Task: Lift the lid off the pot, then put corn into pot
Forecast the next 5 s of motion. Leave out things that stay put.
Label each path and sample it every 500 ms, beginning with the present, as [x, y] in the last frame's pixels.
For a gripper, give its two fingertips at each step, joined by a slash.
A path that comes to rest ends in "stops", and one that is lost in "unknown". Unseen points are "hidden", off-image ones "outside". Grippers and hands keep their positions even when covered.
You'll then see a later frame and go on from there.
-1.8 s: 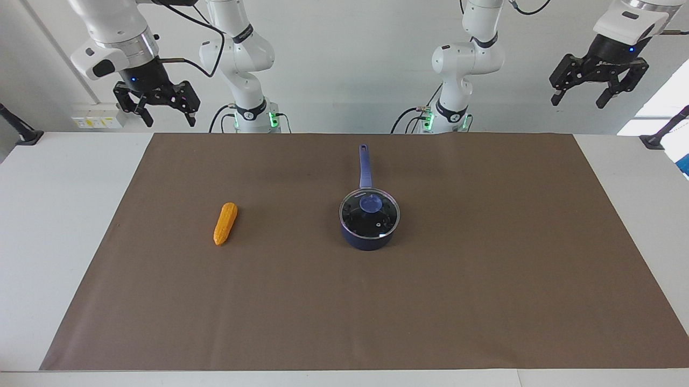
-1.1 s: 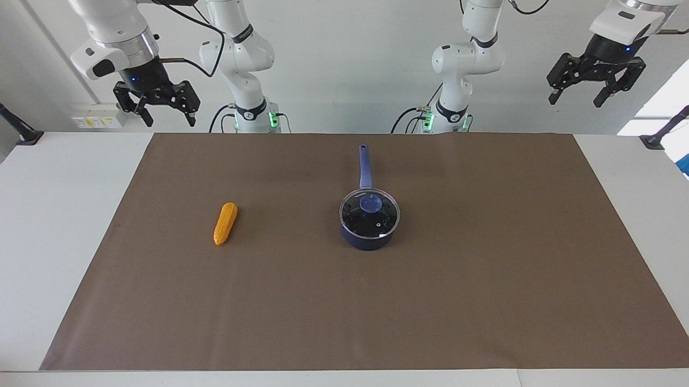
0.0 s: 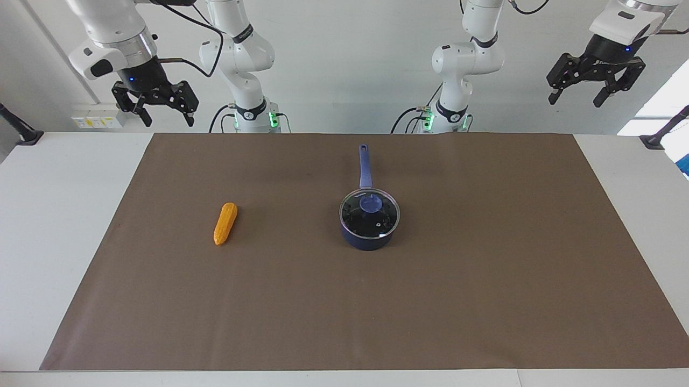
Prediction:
robot's left gripper: [555, 101]/[597, 103] [554, 101]/[596, 103] [512, 113]/[553, 116] [448, 132]/[486, 135] [402, 155]/[437, 155] [363, 182]/[395, 179] [356, 197]/[388, 195] [356, 206]/[386, 204] [360, 209]/[382, 207] [360, 209]/[381, 207] [365, 196]/[387, 194]
robot's right gripper: [150, 124]/[190, 124] [148, 122]/[188, 122] [164, 159]/[201, 159] [189, 215]/[221, 215] [214, 224]/[242, 226] [213, 224]/[241, 226] [222, 228]/[234, 228] [218, 228]/[231, 228] [218, 220]/[231, 220] stops

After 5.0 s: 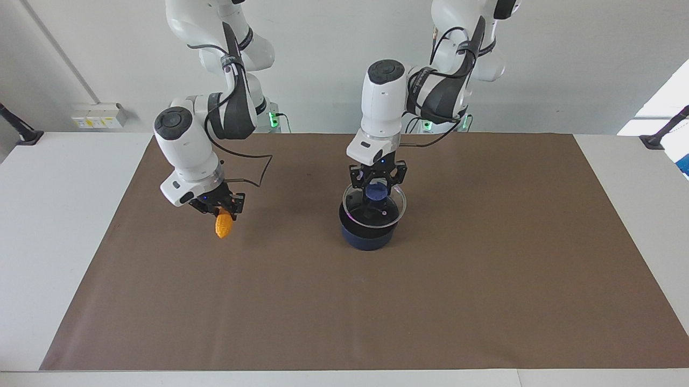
yellow corn cob: [224, 217] [264, 212] [324, 190] [365, 184] [368, 197] [370, 208] [369, 215] [369, 218] [369, 219] [373, 220] [376, 220]
glass lid with blue knob: [375, 203] [420, 191] [473, 203] [510, 206] [510, 219] [508, 228] stops
robot's left gripper: [365, 196]/[387, 194] [410, 183]/[433, 180] [464, 196]/[487, 194] [505, 197]/[528, 198] [511, 211]/[533, 213] [503, 222]/[524, 225] [500, 221]/[528, 225] [503, 222]/[534, 226] [528, 184]/[566, 188] [557, 129]/[601, 132] [557, 129]/[601, 132]
robot's right gripper: [221, 218]/[234, 218] [258, 213]/[271, 212] [316, 192]/[329, 192] [360, 186]/[373, 184] [363, 202]/[375, 200] [365, 209]/[377, 208] [362, 215]/[374, 214] [363, 219]/[376, 218] [362, 218]/[375, 217] [358, 219]/[379, 217] [353, 216]/[383, 213]

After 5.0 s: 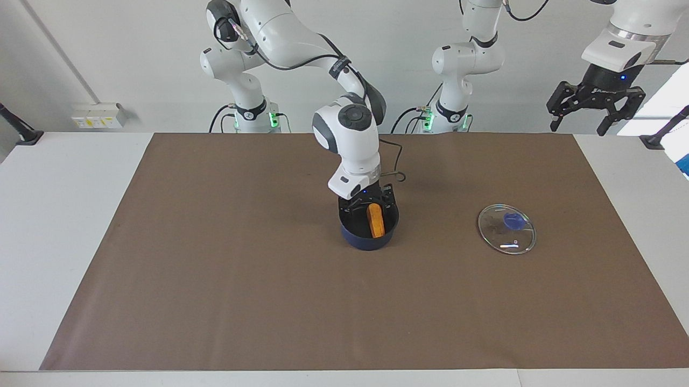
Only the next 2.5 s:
robot's left gripper: [557, 129]/[601, 132] [551, 128]/[595, 133] [543, 121]/[588, 127] stops
robot's right gripper: [353, 216]/[383, 213] [309, 202]/[342, 203] [242, 177]/[278, 179] [206, 141]/[243, 143] [168, 107]/[206, 110] [155, 113]/[193, 114]

